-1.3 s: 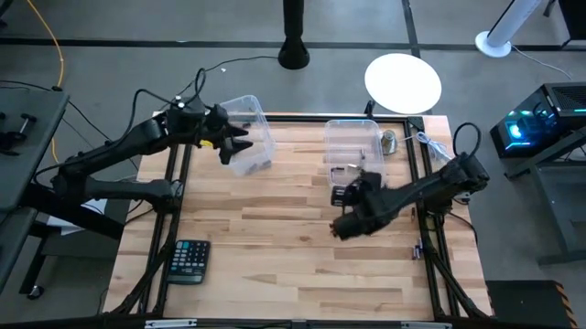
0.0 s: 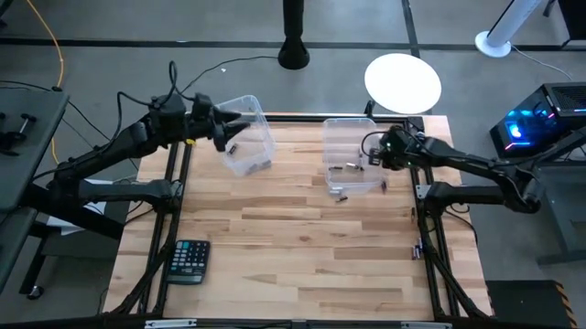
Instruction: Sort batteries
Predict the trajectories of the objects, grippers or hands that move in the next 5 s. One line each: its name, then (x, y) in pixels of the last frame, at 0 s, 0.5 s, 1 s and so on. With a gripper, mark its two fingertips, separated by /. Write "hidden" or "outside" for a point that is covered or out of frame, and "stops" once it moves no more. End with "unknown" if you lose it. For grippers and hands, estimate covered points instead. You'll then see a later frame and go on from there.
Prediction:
large clear plastic bin: (353, 156) (340, 160) (327, 164) (317, 167) stops
black and copper battery: (384, 186) (384, 186) (384, 186) (384, 186) (384, 186) (384, 186) (384, 186) hidden hidden (238, 151) (238, 151)
black and copper battery: (342, 199) (345, 207) (348, 215) (351, 223) (354, 232) stops
black and copper battery: (336, 168) (323, 165) (311, 161) (300, 158) stops
robot's left gripper: (241, 116)/(246, 124) (237, 110)/(244, 117) (227, 101)/(235, 110) (213, 99)/(222, 107) stops
robot's right gripper: (383, 164)/(383, 164) (380, 167)/(383, 167) (354, 146)/(359, 147) (364, 150)/(370, 150) (378, 177)/(385, 177) (380, 183)/(386, 184) (372, 162)/(373, 162) (301, 120)/(302, 120) (245, 125)/(249, 123) (287, 146)/(295, 135) (360, 227)/(364, 212)

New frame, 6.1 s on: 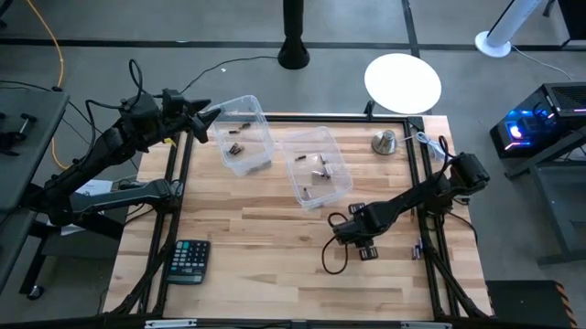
large clear plastic bin: (317, 167) (317, 167) (317, 167) (317, 167) (317, 167) (317, 167) (317, 167) (317, 167) (317, 167) (312, 164) (308, 158)
robot's left gripper: (210, 101)/(220, 109) (208, 93)/(218, 102) (223, 94)/(229, 103) (234, 102)/(237, 113) (252, 112)/(253, 124) (277, 113)/(274, 123) (278, 107)/(277, 115) (277, 102)/(277, 111) stops
robot's right gripper: (360, 241)/(358, 234) (362, 222)/(362, 221) (275, 154)/(275, 154) (245, 130)/(249, 125) (294, 152)/(298, 142) (363, 196)/(373, 189) (404, 230)/(414, 224) (410, 228)/(412, 217) (415, 222)/(416, 212) (404, 222)/(407, 212) (391, 213)/(394, 203)

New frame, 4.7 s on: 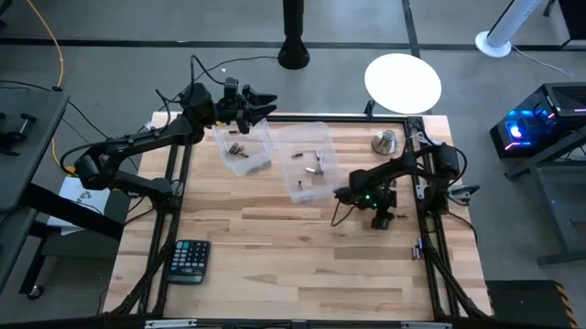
robot's left gripper: (277, 98)/(276, 106) (276, 98)/(276, 106) (277, 98)/(276, 106) (276, 98)/(276, 106) (274, 85)/(272, 94) (266, 90)/(268, 100) (243, 81)/(245, 91) (223, 81)/(226, 90) (228, 97)/(234, 105) (274, 160)/(278, 169) (278, 167)/(276, 178)
robot's right gripper: (395, 219)/(397, 209) (401, 218)/(406, 209) (406, 223)/(410, 214) (404, 219)/(405, 213) (396, 216)/(396, 216) (334, 154)/(334, 154) (254, 140)/(254, 140) (231, 132)/(234, 129) (260, 118)/(264, 110) (302, 95)/(307, 86) (327, 74)/(333, 65)

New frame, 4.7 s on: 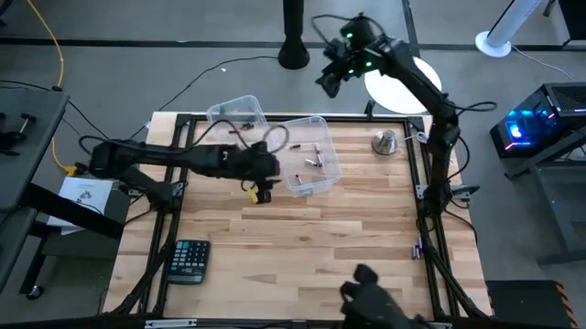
small clear plastic bin: (241, 135) (241, 135) (241, 135) (241, 135) (241, 135) (241, 135) (240, 135) (226, 134) stops
large clear plastic bin: (308, 156) (308, 156) (308, 156) (308, 156) (309, 156) (318, 167) (302, 152) (297, 130) (306, 124) (317, 115) (321, 112)
black and copper battery: (295, 146) (295, 146) (295, 146) (295, 146) (296, 147) hidden (295, 178) (292, 147) (301, 145) (310, 142) (312, 141)
robot's left gripper: (278, 170)/(279, 180) (280, 166)/(277, 177) (283, 167)/(291, 169) (276, 165)/(285, 166) (276, 172)/(286, 173) (288, 176)/(290, 176) (271, 158)/(272, 159) (259, 136)/(260, 137) (274, 133)/(275, 133) (286, 126)/(287, 126) (292, 127)/(293, 127)
robot's right gripper: (315, 84)/(321, 75) (329, 76)/(336, 67) (336, 63)/(344, 56) (340, 59)/(348, 52) (340, 60)/(348, 53) (337, 62)/(344, 56) (326, 89)/(331, 82) (306, 135)/(307, 125) (306, 139)/(309, 125) (317, 128)/(320, 114) (328, 131)/(328, 117)

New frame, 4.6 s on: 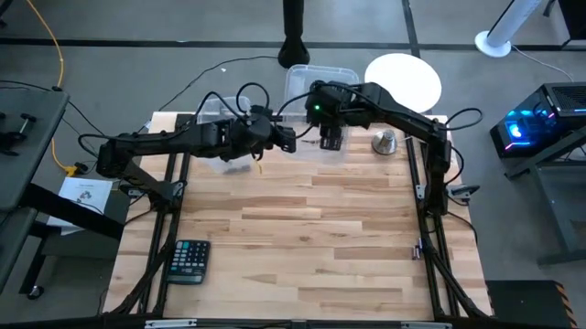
large clear plastic bin: (320, 113) (322, 112) (324, 111) (326, 109) (328, 103) (331, 108) (333, 109) (330, 122) (322, 131) (315, 139) (308, 141)
black and copper battery: (311, 142) (312, 141) (312, 140) (312, 139) (312, 137) (323, 143) (323, 143) hidden hidden (327, 54) (294, 61)
robot's left gripper: (289, 127)/(290, 127) (292, 126)/(293, 127) (291, 114)/(292, 114) (289, 115)/(290, 115) (284, 101)/(285, 102) (291, 114)/(292, 114) (293, 119)/(294, 119) (295, 126)/(296, 126) (288, 143)/(289, 143) (286, 136)/(291, 135) (236, 94)/(242, 94)
robot's right gripper: (322, 127)/(324, 113) (327, 133)/(327, 119) (325, 132)/(325, 120) (319, 125)/(319, 123) (321, 107)/(321, 107) (321, 96)/(321, 96) (312, 88)/(312, 88) (309, 53)/(309, 53) (350, 44)/(350, 44) (333, 60)/(333, 60) (300, 73)/(300, 73)

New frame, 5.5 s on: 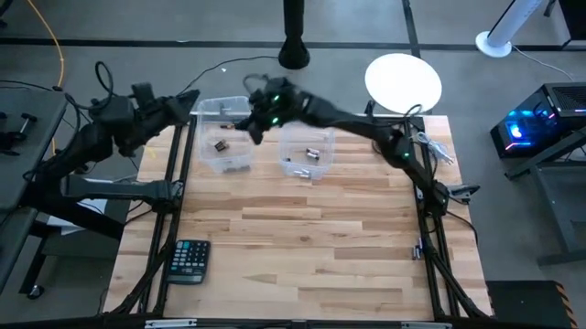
black and copper battery: (230, 127) (230, 137) (230, 146) stops
purple and silver battery: (417, 252) (417, 252) (417, 252) (417, 252) (417, 252) (417, 252) (417, 252) (417, 252) (398, 255) (380, 259) (369, 260)
robot's left gripper: (195, 92)/(200, 91) (201, 96)/(206, 95) (207, 100)/(212, 101) (242, 116)/(247, 119) (235, 109)/(239, 113) (228, 103)/(231, 107) (227, 103)/(231, 106) (227, 103)/(231, 106) (227, 104)/(231, 107) (228, 109)/(232, 112) (229, 116)/(233, 120)
robot's right gripper: (238, 125)/(238, 125) (230, 138)/(233, 134) (273, 107)/(278, 98) (329, 188)/(335, 177) (410, 244)/(414, 235) (421, 243)/(421, 243) (424, 241)/(424, 241) (421, 244)/(421, 244) (405, 248)/(405, 248) (375, 251)/(375, 251) (359, 259)/(366, 255)

